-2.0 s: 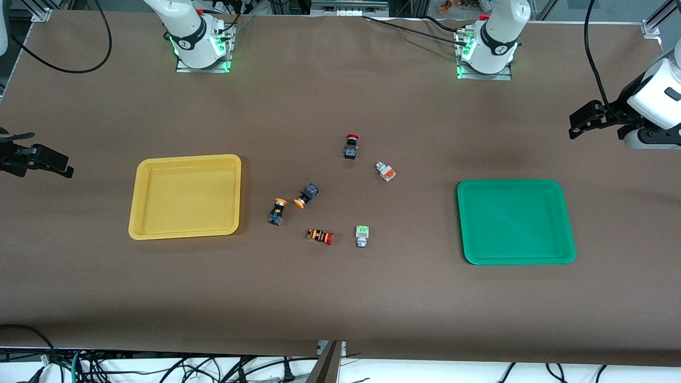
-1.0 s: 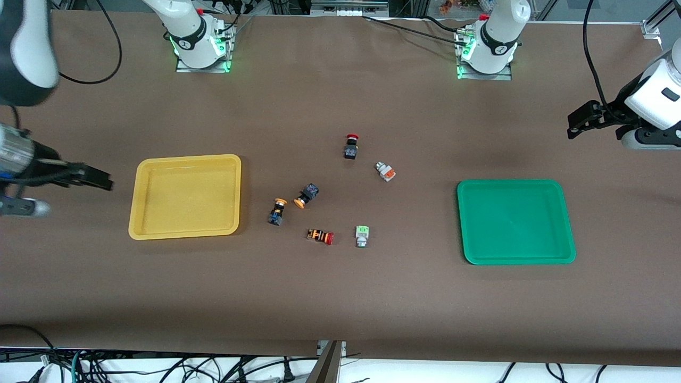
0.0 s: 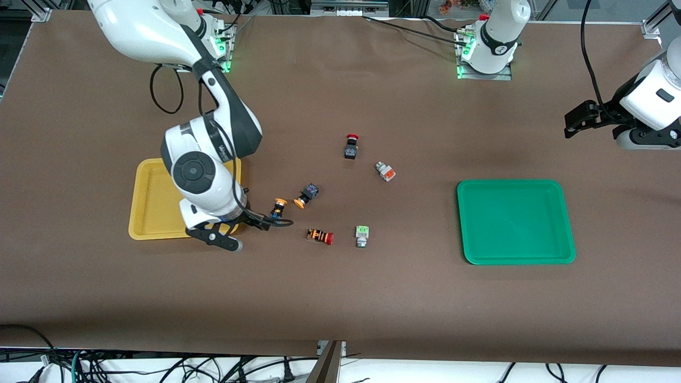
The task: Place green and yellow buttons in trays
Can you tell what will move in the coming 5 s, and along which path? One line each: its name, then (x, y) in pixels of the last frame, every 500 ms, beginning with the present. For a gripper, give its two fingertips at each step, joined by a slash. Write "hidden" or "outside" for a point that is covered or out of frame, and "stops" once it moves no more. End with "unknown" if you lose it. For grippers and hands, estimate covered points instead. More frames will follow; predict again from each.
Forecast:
yellow-capped black button: (278, 212) (278, 212) (278, 212) (278, 212) (275, 213) (240, 211) (216, 207) (191, 204) (168, 200) (171, 202) hidden
robot's left gripper: (567, 134)/(612, 134) (567, 133)/(611, 134) (566, 130)/(610, 131) (566, 129)/(610, 130) (564, 129)/(608, 130) (522, 134)/(560, 138) (455, 183)/(490, 190) (388, 223)/(419, 227) (354, 228)/(383, 231) (346, 230)/(372, 233) (355, 235)/(368, 236)
robot's right gripper: (232, 216)/(262, 227) (250, 220)/(275, 232) (263, 216)/(287, 226) (268, 218)/(288, 226) (270, 223)/(279, 226) (226, 224)/(236, 226) (183, 221)/(193, 222) (171, 213)/(181, 213) (160, 209)/(174, 209) (148, 210)/(176, 209) (179, 214)/(207, 219)

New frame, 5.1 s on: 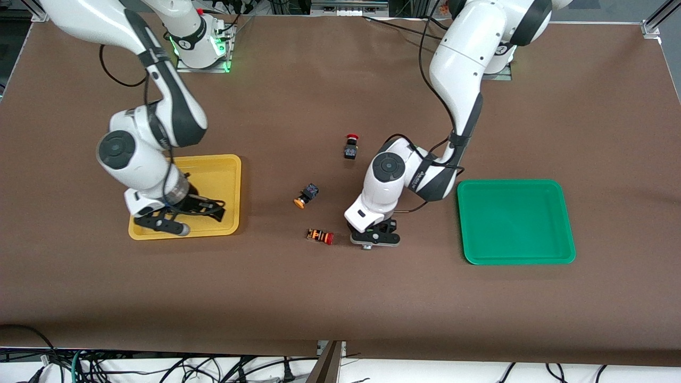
yellow-capped black button: (306, 196) (306, 196) (306, 196) (306, 196) (305, 198) (303, 200) (293, 201) (259, 202) (225, 203) (209, 203) (211, 204)
white and green button: (367, 238) hidden hidden hidden hidden hidden (491, 224) stops
robot's left gripper: (361, 236)/(373, 237) (426, 229)/(440, 233) (482, 220)/(495, 226) (491, 222)/(503, 229) (485, 216)/(508, 230) (464, 199)/(494, 207) (425, 186)/(455, 181) (386, 177)/(412, 167) (370, 175)/(393, 164) (377, 176)/(387, 171) (412, 176)/(424, 171)
robot's right gripper: (193, 212)/(221, 219) (250, 199)/(272, 215) (277, 193)/(295, 213) (294, 190)/(310, 209) (297, 188)/(313, 205) (301, 193)/(310, 202) (286, 203)/(295, 211) (230, 207)/(243, 212) (195, 210)/(208, 212) (201, 204)/(214, 206) (166, 201)/(196, 206)

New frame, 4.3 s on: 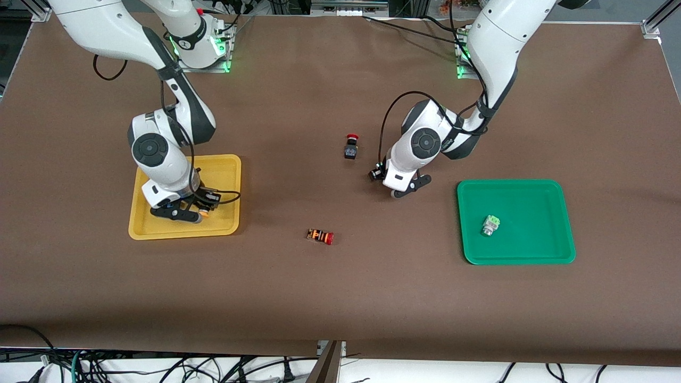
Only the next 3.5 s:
white and orange button: (385, 171) hidden hidden hidden hidden (519, 219) stops
robot's left gripper: (373, 176)/(390, 168) (383, 174)/(394, 169) (447, 184)/(462, 181) (522, 208)/(537, 212) (515, 214)/(528, 220) (516, 215)/(544, 228) (547, 199)/(586, 214) (582, 152)/(629, 163)
robot's right gripper: (199, 206)/(212, 208) (187, 204)/(210, 208) (136, 200)/(168, 206) (64, 186)/(103, 189) (9, 171)/(53, 172) outside/(43, 153) (5, 147)/(49, 150) (9, 150)/(52, 152)

